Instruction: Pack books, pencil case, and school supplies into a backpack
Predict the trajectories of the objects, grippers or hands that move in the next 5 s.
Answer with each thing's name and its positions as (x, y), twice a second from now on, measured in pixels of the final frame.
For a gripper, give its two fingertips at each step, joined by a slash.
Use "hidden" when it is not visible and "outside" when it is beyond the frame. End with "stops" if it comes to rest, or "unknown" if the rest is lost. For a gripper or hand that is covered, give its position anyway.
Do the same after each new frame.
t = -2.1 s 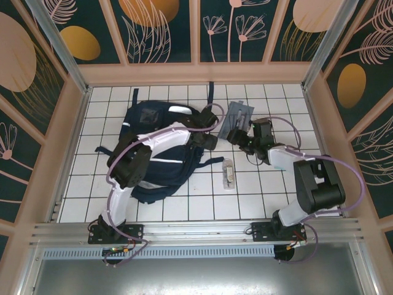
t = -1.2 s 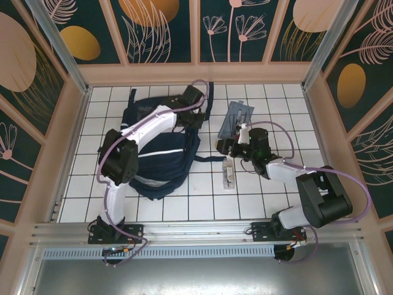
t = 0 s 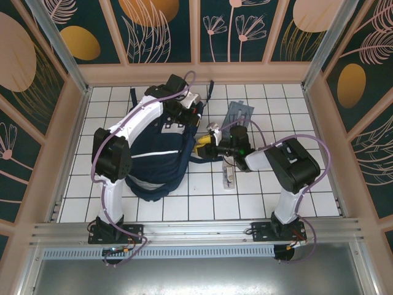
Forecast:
navy blue backpack: (160, 145) (160, 145) (160, 145) (160, 142) (157, 137) (164, 139) (166, 142) stops
left gripper: (194, 125)/(197, 124) (195, 126)/(198, 124) (194, 125)/(197, 123) (196, 118)/(199, 116) (190, 109)/(194, 107) (177, 108)/(180, 105) (191, 111)/(196, 106) (203, 119)/(210, 111) (205, 132)/(212, 122) (204, 143)/(209, 136) (207, 136)/(210, 133)
right gripper: (196, 154)/(196, 142) (193, 146)/(193, 136) (195, 144)/(195, 138) (191, 159)/(192, 153) (186, 168)/(187, 163) (207, 153)/(207, 149) (212, 148)/(212, 144) (211, 148)/(212, 144) (210, 149)/(211, 145) (210, 150)/(211, 146) (209, 152)/(209, 148)

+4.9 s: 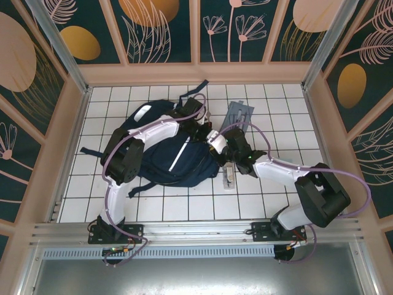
navy blue backpack: (166, 144) (167, 136) (161, 133) (161, 135) (166, 141) (165, 144) (165, 144) (170, 139) (169, 133) (167, 132) (165, 133)
left gripper: (206, 139)/(209, 136) (213, 125)/(216, 122) (197, 108)/(199, 105) (185, 98)/(188, 93) (187, 102)/(193, 91) (198, 109)/(204, 97) (203, 112)/(206, 107) (210, 108)/(211, 104) (206, 97)/(208, 94) (200, 96)/(201, 93) (188, 104)/(187, 98)
right gripper: (209, 151)/(210, 147) (206, 155)/(206, 151) (206, 147)/(206, 143) (208, 137)/(208, 133) (209, 129)/(209, 125) (208, 127)/(208, 123) (208, 126)/(208, 122) (207, 136)/(207, 132) (196, 152)/(196, 148) (192, 171)/(189, 164) (194, 151)/(192, 143)

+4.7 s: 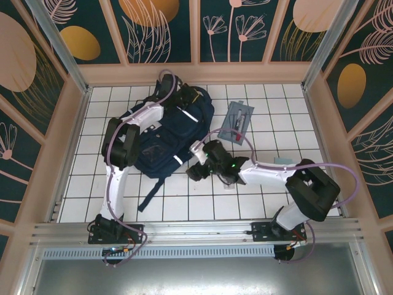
left gripper: (197, 96)/(198, 93) (182, 109)/(179, 100) (166, 126)/(161, 114) (157, 128)/(152, 118) (162, 99)/(157, 92) (162, 100)/(157, 93) (160, 109)/(156, 101) (159, 118)/(154, 110) (169, 124)/(165, 115) (180, 135)/(176, 126) (179, 138)/(176, 130)
right gripper: (191, 179)/(187, 171) (196, 133)/(195, 125) (202, 108)/(202, 101) (196, 130)/(195, 124) (171, 174)/(169, 166) (174, 174)/(172, 166) (183, 162)/(182, 155) (193, 151)/(193, 145) (199, 120)/(199, 114) (200, 124)/(200, 119) (198, 123)/(198, 119)

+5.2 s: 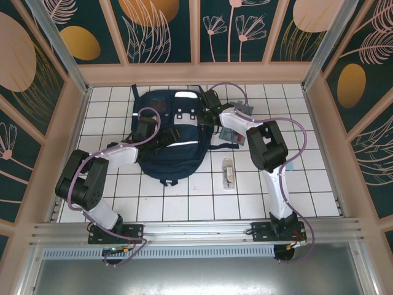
grey stationery pack with pens: (236, 123) (237, 124) (237, 124) (237, 124) (237, 124) (240, 125) (242, 127) stops
left gripper: (179, 138)/(176, 129) (181, 130)/(176, 124) (181, 130)/(176, 124) (181, 129)/(177, 123) (181, 129)/(177, 122) (181, 133)/(176, 127) (180, 137)/(176, 131) (185, 127)/(181, 119) (192, 108)/(190, 100) (193, 100)/(189, 93) (196, 102)/(193, 96)
right gripper: (199, 122)/(199, 118) (201, 126)/(201, 122) (204, 130)/(204, 125) (204, 131)/(204, 127) (204, 132)/(204, 128) (202, 131)/(202, 126) (200, 130)/(199, 125) (198, 127)/(197, 122) (197, 123)/(196, 119) (200, 128)/(199, 124) (197, 135)/(196, 131)

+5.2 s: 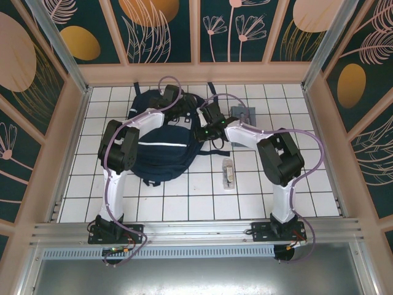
navy blue backpack: (166, 134) (165, 133) (167, 131) (168, 128) (168, 127) (167, 126) (168, 125) (169, 124) (176, 121) (184, 122) (185, 117)
left gripper: (197, 103)/(194, 97) (194, 110)/(193, 105) (193, 107)/(191, 101) (191, 104)/(188, 97) (188, 102)/(184, 94) (181, 109)/(178, 100) (179, 131)/(177, 122) (180, 128)/(178, 121) (182, 122)/(178, 116) (179, 120)/(174, 113) (174, 130)/(168, 122)
right gripper: (196, 138)/(195, 133) (196, 143)/(194, 139) (194, 156)/(191, 150) (194, 157)/(191, 150) (197, 140)/(196, 132) (194, 129)/(194, 122) (190, 132)/(189, 126) (191, 135)/(191, 131) (194, 140)/(193, 135) (185, 155)/(184, 149) (182, 145)/(182, 139)

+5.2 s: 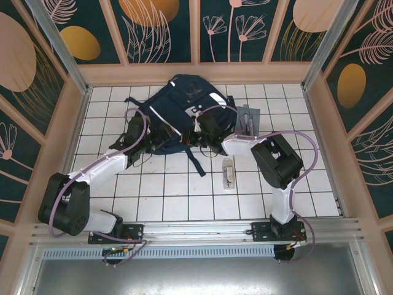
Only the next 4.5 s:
left gripper: (172, 135)/(165, 125) (166, 139)/(160, 132) (165, 140)/(159, 135) (165, 139)/(160, 134) (166, 137)/(161, 131) (180, 129)/(175, 120) (184, 136)/(180, 127) (185, 143)/(182, 136) (186, 140)/(185, 135) (188, 141)/(186, 136)
right gripper: (181, 141)/(181, 135) (181, 138)/(181, 132) (179, 136)/(180, 129) (175, 143)/(174, 137) (170, 144)/(169, 136) (195, 136)/(196, 128) (200, 133)/(202, 126) (199, 132)/(201, 126) stops

